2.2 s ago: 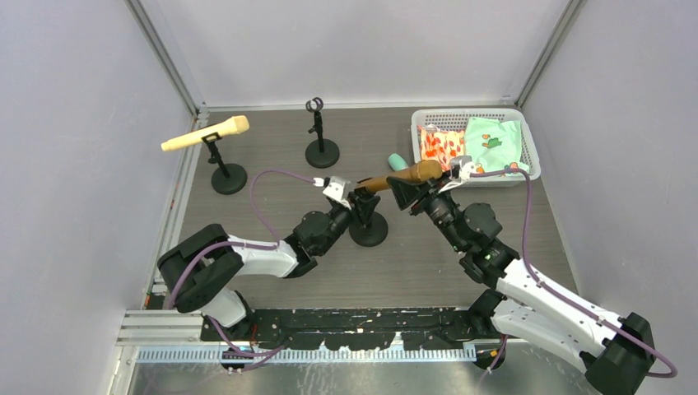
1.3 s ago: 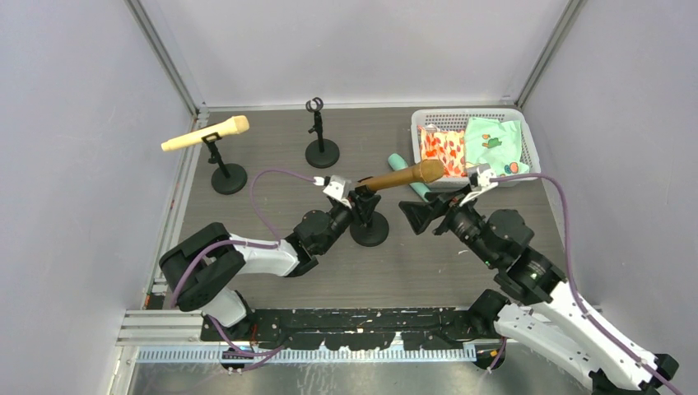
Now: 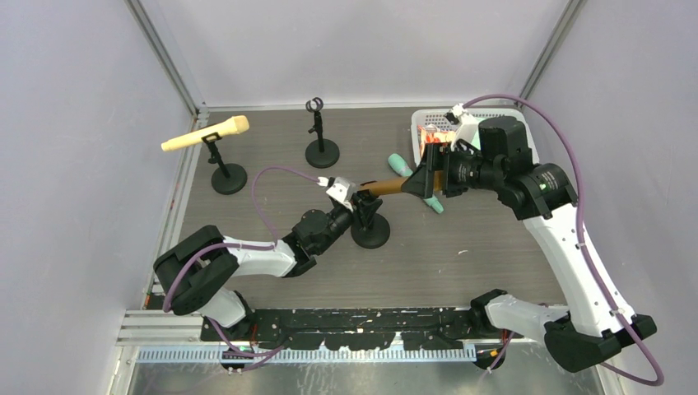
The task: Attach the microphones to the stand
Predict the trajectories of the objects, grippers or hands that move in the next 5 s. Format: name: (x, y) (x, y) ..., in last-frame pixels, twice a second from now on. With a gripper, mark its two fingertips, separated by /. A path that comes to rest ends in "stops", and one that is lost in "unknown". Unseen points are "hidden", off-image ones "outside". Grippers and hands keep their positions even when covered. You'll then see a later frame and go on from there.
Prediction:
brown microphone: (405, 183) (405, 183) (404, 182) (402, 181) (397, 180) (384, 182) (378, 181) (372, 182) (367, 184) (366, 188) (371, 199)
robot's left gripper: (374, 196)/(381, 200) (374, 196)/(381, 200) (374, 195)/(381, 199) (373, 195)/(380, 199) (372, 196)/(379, 200) (372, 196)/(379, 200) (372, 196)/(379, 200) (372, 196)/(379, 200) (372, 197)/(379, 200) (374, 199)/(381, 203) (380, 209)/(386, 214)
robot's right gripper: (404, 187)/(427, 183) (406, 191)/(422, 188) (405, 190)/(420, 186) (402, 190)/(418, 186) (394, 195)/(410, 190) (384, 195)/(400, 191) (380, 195)/(395, 190) (373, 196)/(388, 192) (367, 197)/(382, 193) (367, 198)/(389, 191) (384, 192)/(411, 182)

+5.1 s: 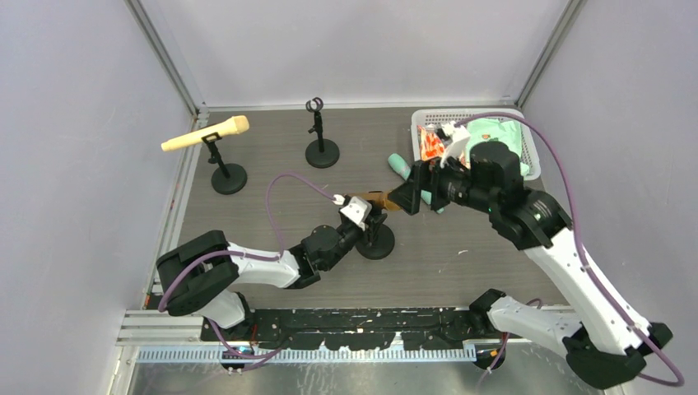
brown microphone: (372, 201) (330, 181) (254, 165) (217, 166) (211, 169) stops
black microphone stand: (374, 229) (335, 214) (270, 198) (239, 192) stops
robot's left gripper: (379, 209)/(386, 214) (345, 191)/(352, 195) (262, 171)/(270, 170) (219, 170)/(226, 166) (213, 180)/(235, 170) (228, 206)/(254, 189) (289, 218)/(322, 218) (312, 165)/(342, 169) (308, 127)/(334, 133) (315, 121)/(329, 125) (319, 125)/(325, 126)
robot's right gripper: (390, 194)/(417, 183) (408, 201)/(436, 188) (406, 202)/(434, 188) (405, 202)/(434, 188) (402, 204)/(431, 190) (407, 208)/(436, 194) (414, 212)/(444, 199) (420, 216)/(451, 205) stops

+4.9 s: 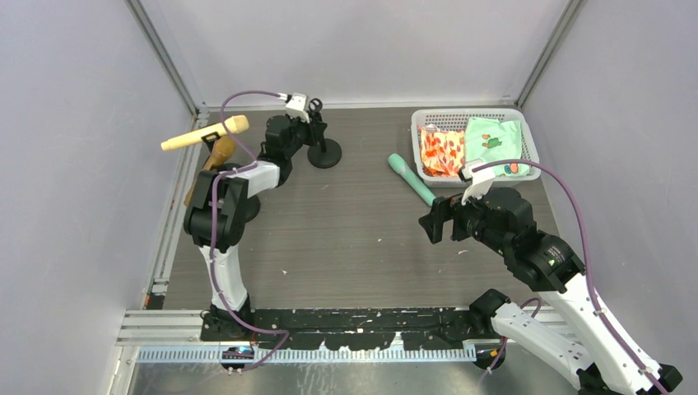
black microphone stand: (322, 140) (327, 168) (327, 193) (327, 206) stops
green microphone: (414, 182) (414, 182) (414, 182) (414, 182) (414, 182) (414, 182) (413, 184) (411, 190) (395, 208) (392, 212) (400, 187)
robot's left gripper: (320, 122)/(326, 124) (325, 150)/(331, 151) (324, 186)/(330, 187) (305, 196)/(334, 202) (294, 209)/(324, 215) (287, 215)/(317, 222) (286, 218)/(316, 225) (283, 220)/(312, 226) (279, 223)/(308, 228) (279, 223)/(309, 226) (283, 209)/(313, 215)
robot's right gripper: (420, 219)/(452, 207) (421, 216)/(453, 206) (414, 216)/(446, 208) (390, 203)/(420, 190) (382, 181)/(404, 167) (393, 169)/(411, 155) (400, 177)/(415, 166) (400, 187)/(410, 182) (382, 206)/(399, 202) (385, 205)/(397, 202) (393, 184)/(405, 182)

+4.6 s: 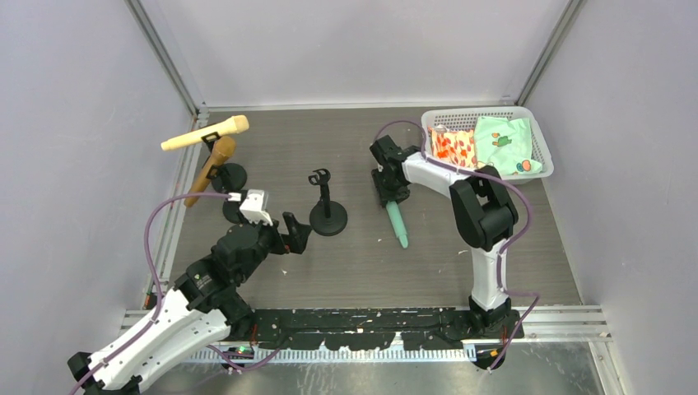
green microphone: (393, 212) (401, 181) (410, 169) (389, 182) (382, 183) (378, 186) (379, 187) (379, 189) (385, 189) (398, 191) (410, 196)
robot's left gripper: (280, 222)/(310, 225) (284, 205)/(315, 212) (316, 184)/(345, 197) (357, 192)/(385, 214) (368, 197)/(378, 205) (367, 196)/(380, 207) (370, 200)/(380, 208) (372, 203)/(381, 211) (352, 202)/(372, 218) (311, 208)/(336, 221) (298, 190)/(323, 197)
robot's right gripper: (386, 205)/(397, 202) (395, 173)/(407, 172) (413, 151)/(422, 154) (383, 170)/(392, 171) (377, 172)/(384, 173) (373, 172)/(379, 174) (374, 172)/(381, 175) (364, 172)/(373, 175) (369, 173)/(377, 176) (389, 170)/(399, 172) (397, 182)/(408, 184)

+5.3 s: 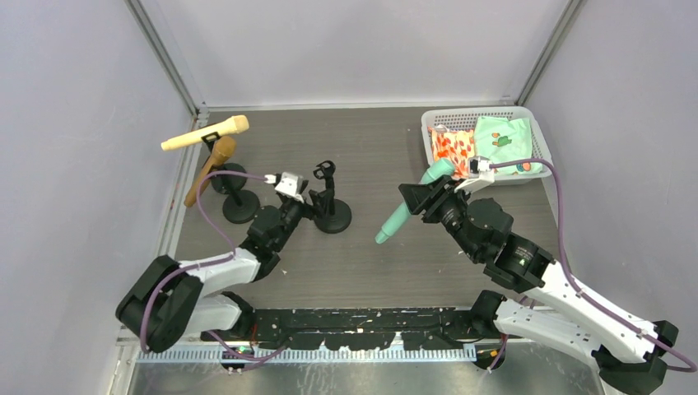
black microphone stand: (330, 203) (338, 200) (338, 200) (341, 203) (345, 208) (356, 215) (368, 225) (370, 228) stops
green microphone: (416, 200) (423, 202) (424, 203) (430, 203) (438, 203) (440, 196) (421, 182) (402, 171) (394, 168) (392, 173) (391, 177)
robot's left gripper: (307, 180)/(329, 187) (321, 179)/(339, 187) (327, 180)/(350, 190) (331, 177)/(354, 180) (339, 175)/(347, 176) (363, 194)/(370, 198) (372, 204)/(378, 208) (375, 206)/(382, 210) stops
robot's right gripper: (403, 185)/(414, 187) (410, 188)/(421, 190) (411, 189)/(422, 191) (419, 192)/(431, 194) (427, 193)/(439, 195) (423, 184)/(435, 182) (401, 170)/(415, 166) (386, 157)/(400, 150) (374, 157)/(388, 149) (369, 166)/(382, 158) (373, 175)/(386, 166)

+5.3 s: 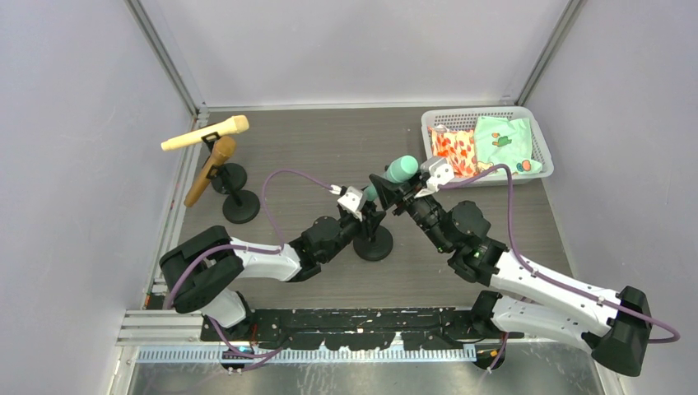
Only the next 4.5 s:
green microphone: (389, 180) (389, 181) (388, 181) (383, 179) (378, 178) (394, 187) (407, 193) stops
robot's left gripper: (379, 208)/(385, 212) (379, 208)/(385, 212) (378, 206)/(385, 210) (378, 206)/(384, 210) (381, 213)/(388, 218) (382, 216)/(390, 222) (379, 219)/(392, 226) (379, 216)/(388, 220) stops
robot's right gripper: (371, 176)/(384, 167) (369, 176)/(382, 169) (369, 180)/(383, 174) (365, 178)/(379, 173) (368, 182)/(382, 176) (380, 192)/(394, 186) (387, 195)/(400, 190) (392, 196)/(404, 191) stops

